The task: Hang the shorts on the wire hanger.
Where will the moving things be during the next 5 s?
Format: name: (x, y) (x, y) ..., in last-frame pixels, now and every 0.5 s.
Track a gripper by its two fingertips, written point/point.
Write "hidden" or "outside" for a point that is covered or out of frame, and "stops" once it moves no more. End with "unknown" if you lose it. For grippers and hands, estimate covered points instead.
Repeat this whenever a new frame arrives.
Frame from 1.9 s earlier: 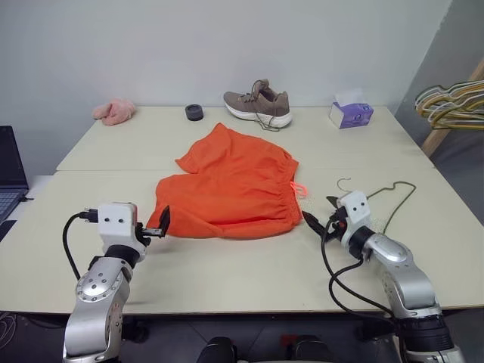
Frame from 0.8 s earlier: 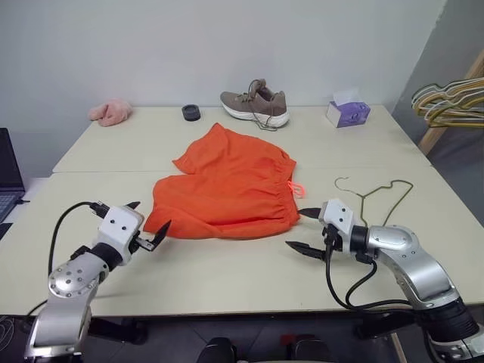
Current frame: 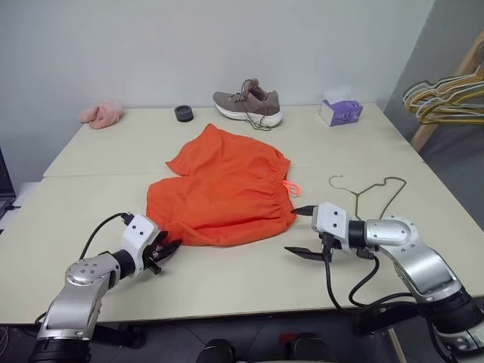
orange shorts: (222, 191) (218, 192) (223, 199) (229, 234) (233, 248) (238, 250) (237, 255) (235, 256) (234, 256) stops
green wire hanger: (372, 201) (367, 200) (364, 199) (360, 197) (358, 197) (361, 198) (360, 198) (358, 198) (356, 197) (356, 195) (357, 193)
left gripper: (168, 231)/(182, 240) (172, 231)/(177, 233) (183, 255)/(185, 259) (186, 314)/(189, 319) (189, 307)/(196, 331) (197, 264)/(210, 297) (205, 239)/(220, 271) (211, 230)/(226, 263) (212, 226)/(229, 258) (212, 223)/(229, 253) (212, 219)/(229, 249)
right gripper: (290, 212)/(284, 247) (280, 205)/(282, 231) (295, 216)/(296, 225) (310, 253)/(310, 260) (306, 263)/(317, 290) (307, 223)/(308, 255) (329, 191)/(314, 210) (342, 194)/(328, 205) (347, 197)/(337, 204) (356, 198)/(343, 205) (365, 199)/(350, 206)

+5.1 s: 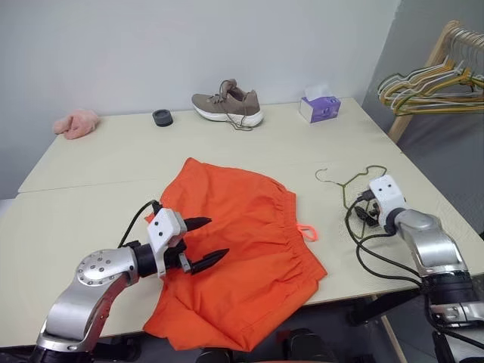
green wire hanger: (357, 193) (372, 192) (384, 191) (381, 192) (365, 193) (348, 191) (348, 191) (347, 190) (345, 190) stops
right gripper: (371, 200)/(355, 207) (389, 197)/(372, 203) (397, 189)/(377, 195) (375, 193)/(361, 199) (357, 193)/(353, 197) (342, 189)/(338, 192) (337, 189)/(330, 195) (336, 189)/(327, 196) (347, 188)/(331, 197) (347, 189)/(329, 202) (342, 195)/(333, 201)

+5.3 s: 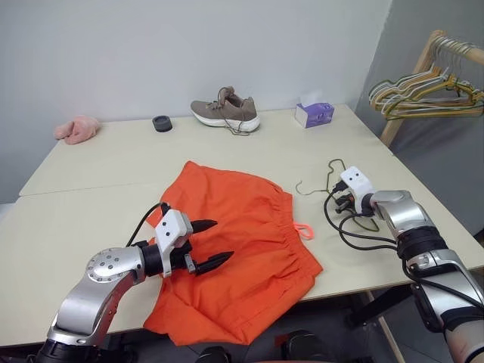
orange shorts: (228, 256) (227, 257) (226, 257) (224, 258) (222, 259) (219, 260) stops
green wire hanger: (342, 193) (334, 174) (309, 190) (294, 200) (282, 206) (271, 212) (269, 207) (268, 203) stops
left gripper: (218, 222)/(234, 252) (205, 200)/(225, 225) (185, 172)/(196, 205) (200, 174)/(205, 202) (224, 183)/(224, 201) (248, 192)/(244, 201) (237, 198)/(235, 203) (225, 208)/(225, 211) (224, 208)/(224, 211) (222, 209)/(222, 213) (224, 203)/(227, 215)
right gripper: (338, 198)/(335, 201) (334, 181)/(333, 184) (317, 196)/(316, 199) (307, 205)/(306, 209) (299, 211)/(298, 214) (290, 216)/(290, 220) (307, 204)/(305, 222) (329, 189)/(325, 225) (317, 194)/(315, 216) (304, 200)/(303, 205) (302, 199)/(301, 203)

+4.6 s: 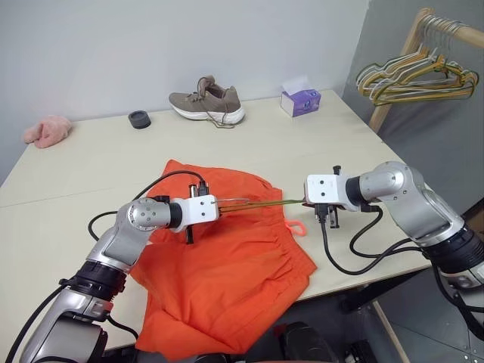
orange shorts: (217, 261) (216, 259) (216, 257) (216, 257) (214, 257) (215, 256) (214, 254) (211, 246) (206, 253) stops
green wire hanger: (268, 203) (268, 201) (278, 194) (319, 195) (332, 203) (328, 202) (314, 200) (288, 184) (261, 198) (256, 208) (257, 208)
left gripper: (222, 209)/(222, 213) (225, 201)/(228, 216) (185, 180)/(197, 195) (184, 194)/(200, 215) (181, 195)/(199, 217) (175, 194)/(194, 215) (173, 191)/(193, 212) (169, 177)/(191, 196) (186, 170)/(198, 200) (208, 181)/(213, 216) (208, 197)/(213, 217)
right gripper: (303, 200)/(302, 204) (302, 199)/(301, 203) (319, 205)/(319, 209) (353, 227)/(352, 230) (364, 245)/(363, 248) (358, 248)/(357, 251) (339, 247)/(339, 250) (312, 228)/(312, 231) (304, 232)/(303, 235) (303, 234)/(302, 238) (306, 226)/(305, 234)

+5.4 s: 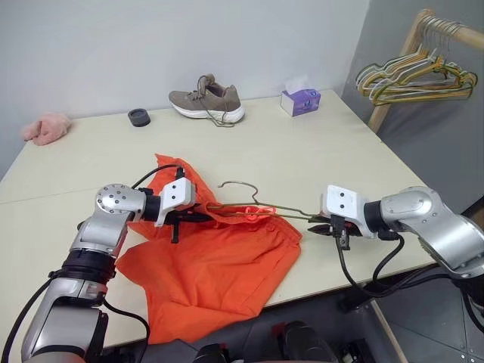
orange shorts: (206, 257) (201, 252) (198, 251) (209, 253) (223, 257) (229, 261) (229, 263) (228, 264) (229, 266) stops
green wire hanger: (259, 208) (249, 179) (246, 171) (246, 172) (242, 186) (236, 201) (233, 207) (230, 206) (231, 205) (234, 205) (238, 204)
left gripper: (207, 210)/(213, 219) (203, 203)/(206, 207) (203, 201)/(205, 204) (205, 208)/(207, 210) (197, 220)/(199, 222) (187, 227)/(190, 230) (183, 227)/(185, 230) (182, 226)/(185, 229) (183, 230)/(185, 233) (186, 234)/(188, 237) (189, 235)/(191, 238)
right gripper: (308, 220)/(307, 230) (308, 214)/(293, 231) (293, 221)/(276, 237) (295, 217)/(289, 224) (303, 208)/(302, 211) (307, 207)/(306, 210) (309, 211)/(308, 214) (308, 215)/(306, 219) (307, 216)/(305, 219) (309, 216)/(308, 219) (311, 217)/(310, 220)

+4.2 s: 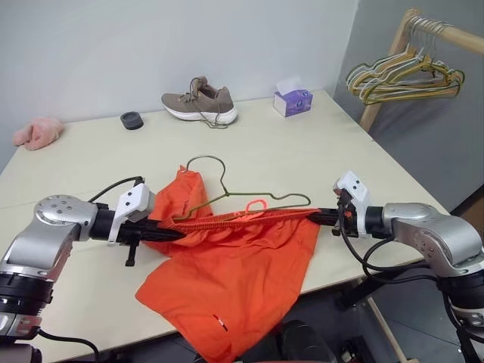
orange shorts: (229, 266) (230, 268) (231, 269) (231, 271) (231, 272) (233, 268) (237, 260) (242, 253) (239, 258) stops
green wire hanger: (232, 205) (236, 204) (239, 204) (237, 214) (235, 213) (236, 213) (239, 213) (243, 209) (244, 215) stops
left gripper: (184, 233)/(186, 236) (187, 234)/(189, 237) (190, 236)/(192, 239) (186, 239)/(188, 242) (185, 238)/(187, 241) (186, 236)/(188, 239) (189, 232)/(192, 235) (192, 228)/(194, 231) (194, 235)/(196, 238) (194, 237)/(197, 240) (197, 233)/(200, 236)
right gripper: (308, 215)/(306, 218) (310, 216)/(308, 219) (312, 218)/(310, 221) (310, 218)/(309, 221) (309, 218)/(308, 221) (307, 215)/(306, 219) (304, 208)/(302, 215) (296, 202)/(295, 214) (306, 201)/(303, 222) (295, 207)/(292, 227) (289, 210)/(287, 225)

